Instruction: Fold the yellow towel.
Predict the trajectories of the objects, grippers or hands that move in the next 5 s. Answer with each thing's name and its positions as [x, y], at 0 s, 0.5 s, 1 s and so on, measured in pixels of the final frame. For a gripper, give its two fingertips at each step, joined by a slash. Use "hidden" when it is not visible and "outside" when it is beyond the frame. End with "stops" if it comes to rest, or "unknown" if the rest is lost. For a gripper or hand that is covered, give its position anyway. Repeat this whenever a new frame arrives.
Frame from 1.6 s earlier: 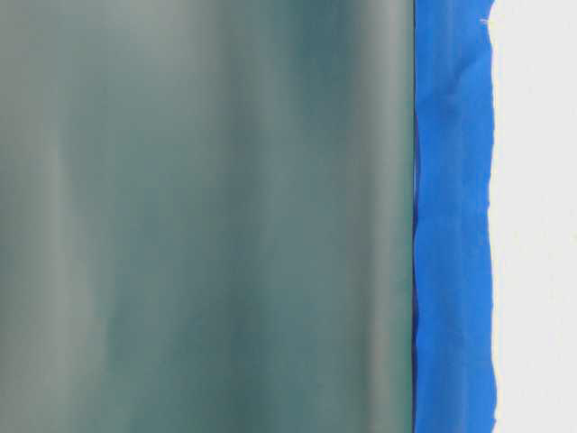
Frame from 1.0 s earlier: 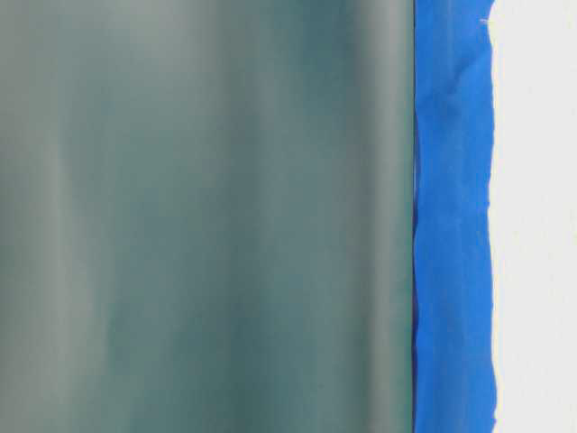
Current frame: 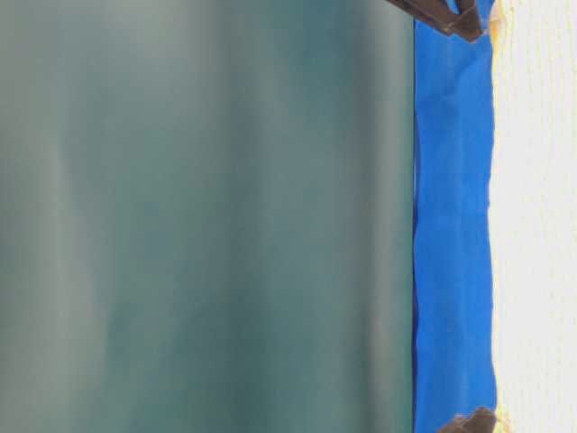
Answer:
yellow checked towel: [536, 216] [529, 216] [523, 215] [517, 216] [527, 216] [557, 213] [574, 201] [574, 191] stops
left gripper: [494, 414]/[462, 419] [487, 416]/[466, 417] [480, 417]/[470, 415] [471, 422]/[465, 417] [465, 426]/[458, 420] outside outside outside outside outside outside
right gripper: [480, 36]/[451, 32] [470, 34]/[450, 34] [461, 32]/[450, 35] [461, 22]/[453, 28] [464, 14]/[456, 21] outside outside outside outside outside outside

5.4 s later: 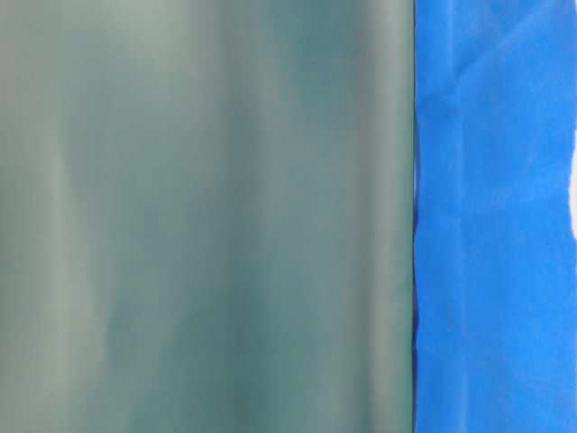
yellow checked towel: [574, 191] [574, 197] [552, 221] [504, 215] [485, 206] [477, 192] [469, 179] [463, 109] [479, 110] [495, 112] [507, 133]
left gripper: outside outside outside outside outside outside [391, 175]/[380, 168] [398, 67]/[386, 59] [456, 76]/[443, 68] [514, 86]/[501, 78] [560, 141]/[550, 133]
right gripper: outside outside outside outside [383, 14]/[375, 21] [354, 73]/[347, 78] [323, 133]/[318, 137] [321, 156]/[315, 160] [339, 160]/[333, 164] [357, 165]/[351, 169] [374, 184]/[369, 189]

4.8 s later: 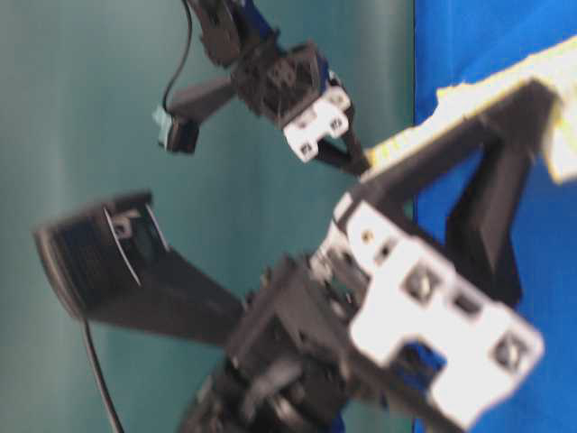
yellow checked towel: [505, 113] [509, 167] [509, 188] [516, 206] [516, 206] [516, 206] [516, 206] [516, 206] [515, 205] [513, 204] [505, 203]
left gripper: [550, 92]/[537, 84] [575, 221]/[570, 213] [575, 286]/[574, 248] [558, 383]/[572, 414] [479, 396]/[452, 369] [440, 349]/[421, 331] [402, 302]/[391, 293] [423, 274]/[414, 268] [456, 263]/[449, 258] [457, 260]/[451, 256] [438, 255]/[432, 250]
right gripper: [368, 168]/[362, 172] [385, 212]/[379, 216] [393, 231]/[386, 235] [376, 209]/[369, 212] [365, 112]/[356, 116] [377, 116]/[367, 121] [388, 120]/[379, 125] [431, 141]/[423, 147] [463, 156]/[456, 162] [457, 150]/[451, 156] [441, 148]/[436, 153]

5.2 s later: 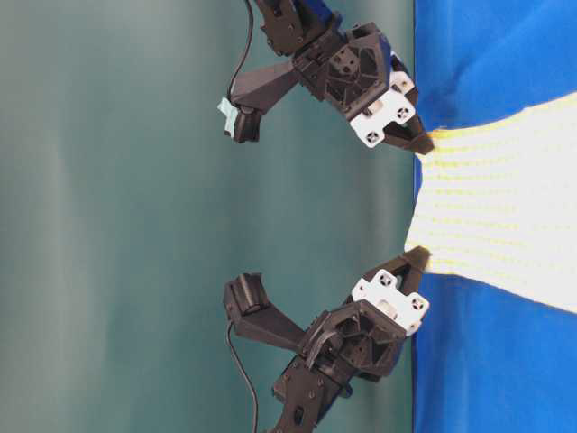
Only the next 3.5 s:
yellow checked towel: [501, 202] [512, 202] [534, 200] [551, 198] stops
left gripper: [428, 253]/[422, 248] [463, 271]/[456, 266] [526, 304]/[521, 297] [573, 333]/[574, 331] [558, 348]/[575, 374] [542, 363]/[575, 418] outside outside
right gripper: [433, 147]/[427, 152] [460, 129]/[453, 135] [524, 103]/[517, 109] [575, 76]/[565, 84] [575, 52]/[553, 67] [575, 28]/[540, 50] outside outside

